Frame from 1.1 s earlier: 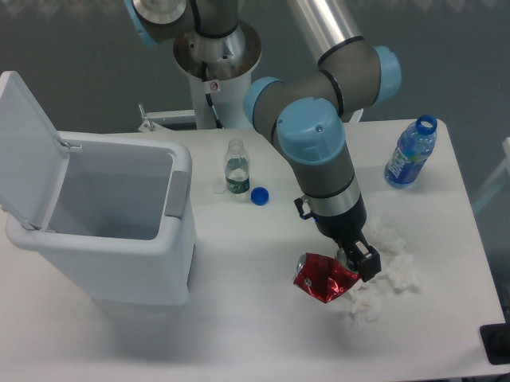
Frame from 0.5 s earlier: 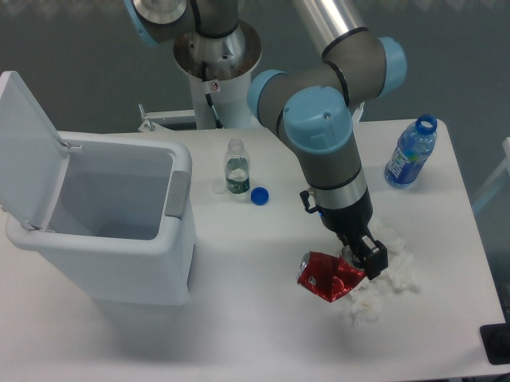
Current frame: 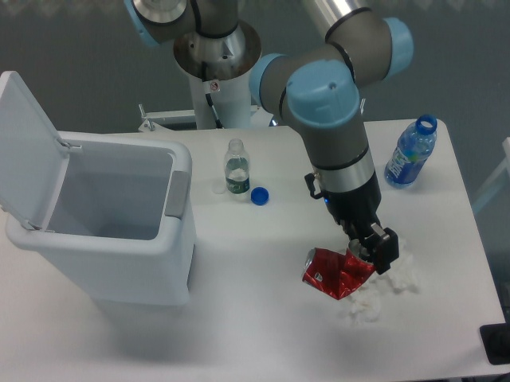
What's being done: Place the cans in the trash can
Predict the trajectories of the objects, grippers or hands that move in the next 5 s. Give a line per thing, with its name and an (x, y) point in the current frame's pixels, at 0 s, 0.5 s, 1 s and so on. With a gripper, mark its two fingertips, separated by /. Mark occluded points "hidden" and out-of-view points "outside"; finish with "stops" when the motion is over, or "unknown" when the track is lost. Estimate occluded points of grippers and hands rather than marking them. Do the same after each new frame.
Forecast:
crushed red can: (338, 271) (330, 269) (294, 256) (210, 229) (137, 206) (112, 192) (104, 190) (99, 191) (109, 212) (121, 236) (129, 251)
gripper: (381, 270)/(360, 250) (376, 262)/(351, 246) (341, 245)/(311, 235) (257, 224)/(232, 214) (185, 204)/(165, 192) (163, 189)/(146, 177) (155, 191)/(139, 177) (148, 194)/(132, 179) (147, 194)/(124, 170) (218, 186)/(181, 168) (309, 197)/(260, 185)

